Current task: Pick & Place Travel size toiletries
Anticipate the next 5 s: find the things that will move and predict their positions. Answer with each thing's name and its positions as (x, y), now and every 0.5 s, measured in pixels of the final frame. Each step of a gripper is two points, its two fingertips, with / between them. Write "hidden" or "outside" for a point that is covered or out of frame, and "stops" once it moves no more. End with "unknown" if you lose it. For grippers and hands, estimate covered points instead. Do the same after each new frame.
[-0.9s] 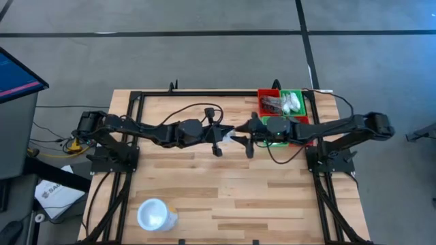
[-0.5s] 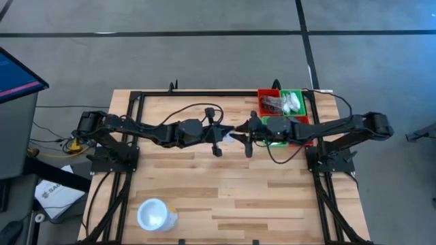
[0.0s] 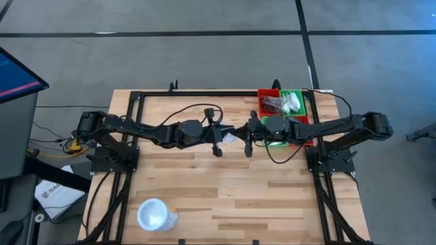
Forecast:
small clear bag of white toiletries: (228, 135) (237, 127) (260, 113) (282, 106) (289, 102) (291, 99) (294, 97) (298, 94) stops
robot's left gripper: (234, 126)/(234, 127) (224, 119)/(225, 123) (216, 130)/(217, 134) (215, 134)/(216, 138) stops
robot's right gripper: (230, 132)/(230, 132) (235, 127)/(235, 127) (264, 111)/(264, 111) (289, 109)/(289, 109) (294, 107)/(294, 107) (293, 106)/(293, 106) (294, 104)/(294, 104) (297, 104)/(297, 104) (296, 101)/(296, 101) (293, 100)/(293, 100) (290, 102)/(293, 99)

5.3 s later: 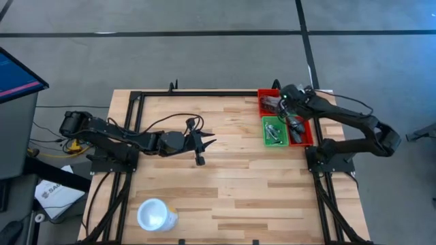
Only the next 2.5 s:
robot's left gripper: (215, 135)/(216, 139) (215, 134)/(216, 138) (193, 128)/(195, 132) (181, 131)/(182, 135) (177, 135)/(178, 139) (175, 141)/(175, 145)
robot's right gripper: (289, 100)/(294, 97) (271, 102)/(277, 98) (252, 117)/(255, 111) (250, 124)/(253, 117) (253, 128)/(256, 122) (259, 133)/(261, 126)

